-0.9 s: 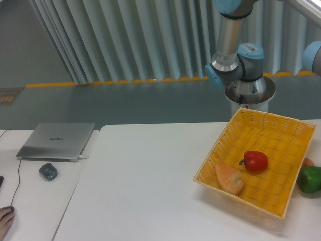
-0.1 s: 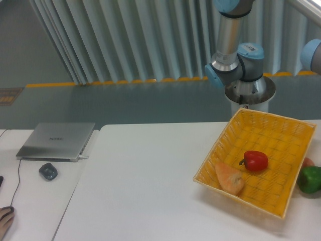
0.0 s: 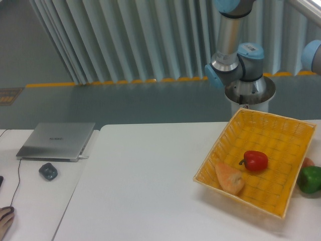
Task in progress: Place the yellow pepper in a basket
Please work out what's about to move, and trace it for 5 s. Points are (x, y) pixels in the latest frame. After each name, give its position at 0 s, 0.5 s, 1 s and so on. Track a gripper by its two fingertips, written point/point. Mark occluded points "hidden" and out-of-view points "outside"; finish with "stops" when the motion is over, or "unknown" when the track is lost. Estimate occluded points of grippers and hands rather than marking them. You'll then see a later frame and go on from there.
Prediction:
yellow bell pepper: hidden hidden hidden hidden hidden hidden hidden hidden hidden (309, 144) (301, 136)
gripper: outside outside outside outside outside outside outside outside outside outside/(320, 150) (307, 135)/(296, 129)

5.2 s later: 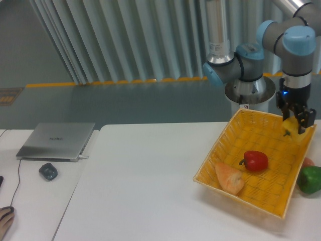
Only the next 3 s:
yellow bell pepper: (294, 130) (289, 136) (280, 144) stops
gripper: (300, 132)/(290, 125) (297, 131)/(282, 117) (297, 131)/(281, 116) outside/(306, 130) outside outside outside

